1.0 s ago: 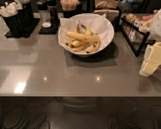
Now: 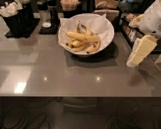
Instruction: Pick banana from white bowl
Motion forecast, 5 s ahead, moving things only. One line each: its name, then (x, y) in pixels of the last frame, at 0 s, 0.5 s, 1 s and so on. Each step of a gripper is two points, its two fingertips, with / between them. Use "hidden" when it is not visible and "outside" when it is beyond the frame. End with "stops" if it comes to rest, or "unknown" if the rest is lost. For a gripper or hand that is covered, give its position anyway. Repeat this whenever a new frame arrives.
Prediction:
robot gripper: (130, 65)/(130, 24) (120, 59)/(119, 21) (110, 53)/(109, 18) (99, 49)/(97, 17) (94, 49)/(93, 19) (92, 48)/(93, 21) (89, 45)/(90, 23) (86, 43)/(87, 28) (82, 45)/(84, 28) (79, 46)/(81, 30) (77, 49)/(80, 33)

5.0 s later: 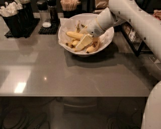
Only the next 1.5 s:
long yellow banana: (83, 37) (83, 37) (84, 36) (88, 31)
curved yellow banana: (84, 38) (85, 38) (85, 42) (87, 43)
robot gripper: (77, 49)/(80, 33) (79, 46)/(81, 34) (80, 42)/(83, 33) (85, 37)/(88, 28)

